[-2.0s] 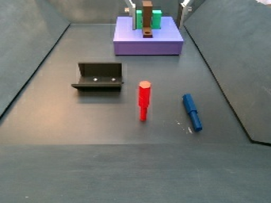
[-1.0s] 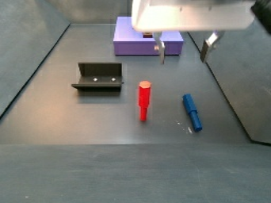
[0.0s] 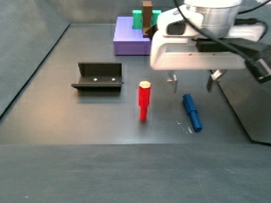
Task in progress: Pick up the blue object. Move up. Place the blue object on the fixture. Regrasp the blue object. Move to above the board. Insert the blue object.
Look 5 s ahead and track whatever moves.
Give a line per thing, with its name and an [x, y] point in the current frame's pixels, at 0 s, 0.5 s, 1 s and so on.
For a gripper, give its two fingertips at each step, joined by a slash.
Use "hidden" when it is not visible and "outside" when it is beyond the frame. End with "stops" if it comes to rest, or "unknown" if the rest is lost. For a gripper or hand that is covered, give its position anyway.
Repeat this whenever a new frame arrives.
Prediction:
blue peg: [192, 112] [192, 112] [192, 112] [192, 112] [194, 111] [194, 111] [195, 108] [196, 100] [197, 89] [180, 74] [168, 64]
gripper: [174, 89]/[207, 89] [169, 98]/[201, 98] [171, 100]/[203, 99] [171, 101]/[203, 101] [181, 101]/[195, 100] [180, 101]/[195, 100] [182, 98]/[197, 98] [185, 85]/[200, 85] [184, 81]/[200, 81] [168, 63]/[183, 63] [157, 53]/[172, 54]

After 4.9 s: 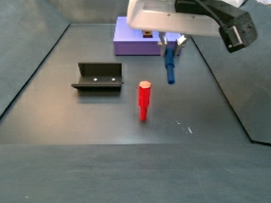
blue peg: [170, 65] [160, 57] [148, 49] [134, 43] [122, 39] [113, 40] [104, 47] [100, 58] [102, 64] stops
gripper: [159, 54]/[174, 56] [151, 46]/[166, 48] [141, 38]/[156, 40] [125, 30]/[140, 31] [112, 26]/[126, 27] [103, 29]/[117, 29] [94, 37]/[108, 38] [92, 46]/[107, 47] [95, 51]/[109, 53] [87, 52]/[117, 55] [87, 53]/[117, 55]

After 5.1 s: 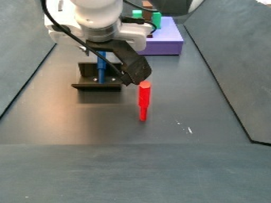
gripper: [87, 53]/[117, 55] [83, 43]/[114, 47] [78, 32]/[110, 39] [74, 29]/[107, 40] [73, 28]/[105, 39] [72, 28]/[105, 39] [74, 28]/[106, 37] [74, 31]/[107, 33] [73, 31]/[106, 32] [77, 36]/[109, 36] [84, 43]/[114, 43]

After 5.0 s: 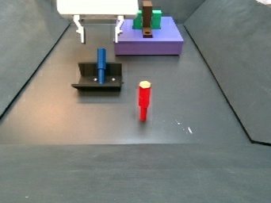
blue peg: [102, 65] [102, 65] [102, 65] [102, 65] [102, 65] [102, 65] [103, 64] [100, 45] hidden hidden hidden
gripper: [84, 43]/[114, 43] [80, 48]/[111, 47] [83, 53]/[114, 52] [85, 56]/[115, 55] [94, 56]/[107, 56] [94, 56]/[108, 55] [95, 55]/[108, 54] [91, 37]/[105, 36] outside outside outside

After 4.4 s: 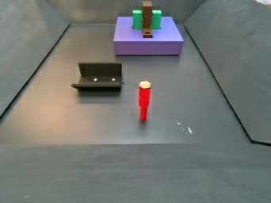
gripper: outside outside outside outside outside outside outside outside outside [138, 4]/[147, 3] [141, 8]/[150, 8]

